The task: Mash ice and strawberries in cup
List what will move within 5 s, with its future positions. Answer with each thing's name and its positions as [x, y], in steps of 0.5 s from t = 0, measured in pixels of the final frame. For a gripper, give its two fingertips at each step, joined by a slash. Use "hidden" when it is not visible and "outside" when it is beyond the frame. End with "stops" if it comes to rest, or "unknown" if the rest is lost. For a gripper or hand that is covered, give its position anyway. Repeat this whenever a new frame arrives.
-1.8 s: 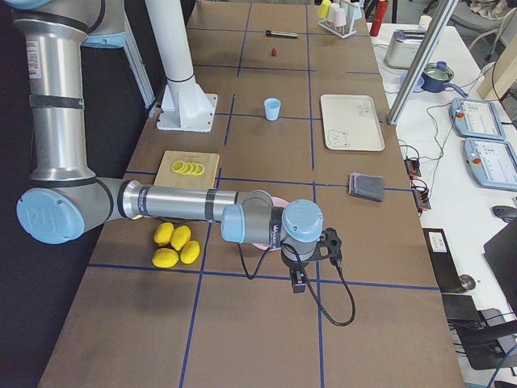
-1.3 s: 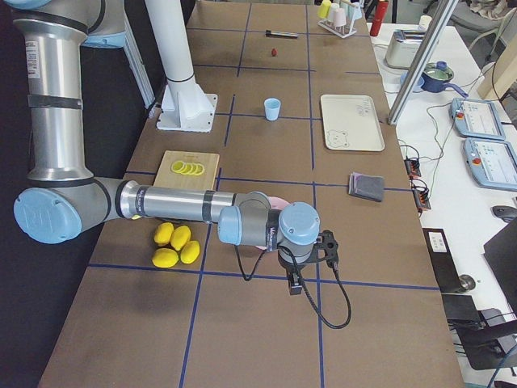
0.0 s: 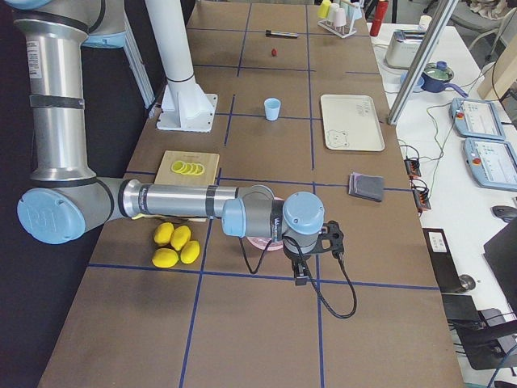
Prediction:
robot's right gripper: [294, 247]/[298, 277] [289, 223]/[290, 251] [279, 212]/[279, 236] [269, 215]/[270, 233] [263, 216]/[264, 230] [261, 218]/[262, 231] [261, 219]/[263, 232] [260, 219]/[262, 232] [259, 222]/[260, 234] stops

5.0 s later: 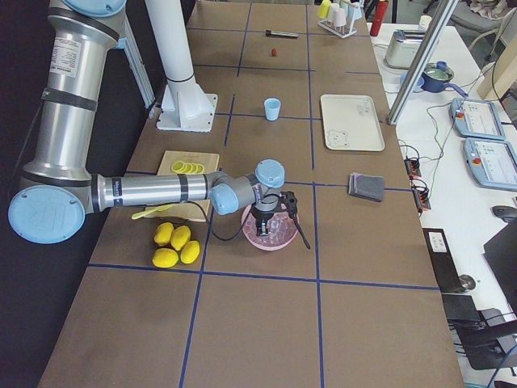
clear ice cube: [263, 235] [263, 230] [265, 219] [282, 172] [297, 128] [282, 110] [274, 99] hidden hidden hidden hidden
robot's right gripper: [258, 224]/[259, 235] [259, 224]/[260, 230] [265, 212]/[265, 218] [289, 173]/[290, 179] [296, 123]/[296, 128] [279, 100]/[279, 104] [273, 97]/[273, 100] [270, 98]/[270, 101] [270, 95]/[270, 102] [275, 87]/[274, 100] [291, 87]/[290, 102]

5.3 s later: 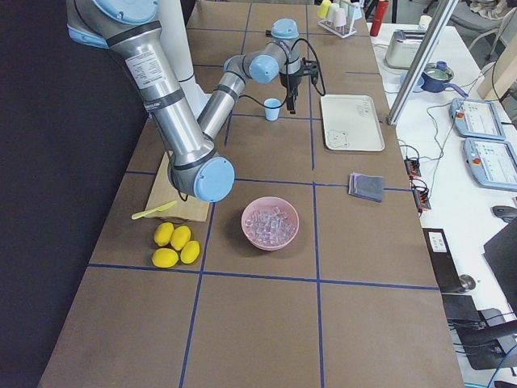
robot's right gripper: [295, 97]/[293, 113] [293, 124]/[291, 141] [280, 155]/[279, 176] [270, 185]/[270, 206] [269, 199]/[268, 220] [270, 206]/[269, 227] [270, 203]/[270, 222] [265, 204]/[264, 222] [264, 208]/[263, 226] [264, 211]/[263, 226] [264, 212]/[263, 225]

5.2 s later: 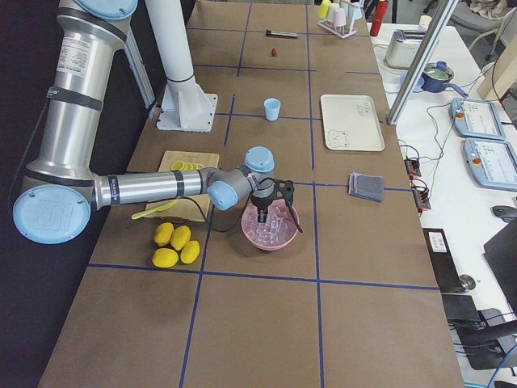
clear ice cube: [262, 223] [270, 200] [278, 176] [280, 148] [275, 115] [273, 106] [272, 101] hidden hidden hidden hidden
robot's right gripper: [264, 214]/[263, 223] [263, 208]/[263, 213] [272, 181]/[271, 186] [284, 137]/[285, 141] [274, 112]/[274, 116] [271, 100]/[272, 104] [271, 96]/[271, 99] [271, 97]/[271, 100] [270, 95]/[270, 103] [271, 91]/[270, 103] [276, 91]/[275, 105]

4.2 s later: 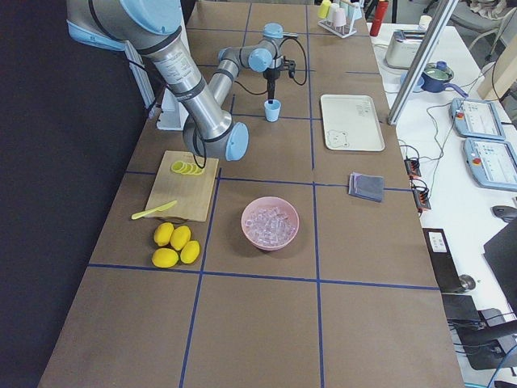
robot's right gripper: [270, 92]/[270, 103] [273, 90]/[273, 102] [276, 94]/[275, 108] [277, 113]/[278, 129] [279, 146]/[281, 164] [280, 178]/[282, 197] [276, 195]/[278, 215] [273, 208]/[273, 228] [273, 214]/[275, 231] stops

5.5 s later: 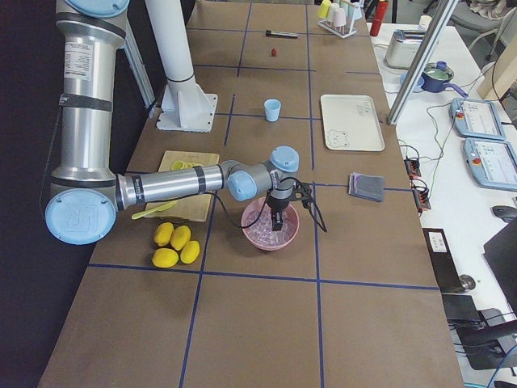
clear ice cube: [277, 229] [277, 228] [277, 227] [280, 219] [281, 193] [281, 158] [280, 124] [278, 107] [277, 104] [275, 101] [274, 99]
robot's right gripper: [273, 214]/[274, 230] [272, 215]/[274, 231] [273, 218]/[274, 229] [278, 219]/[278, 224] [286, 186]/[286, 191] [292, 146]/[292, 150] [282, 116]/[282, 119] [275, 102]/[275, 106] [274, 98]/[274, 101] stops

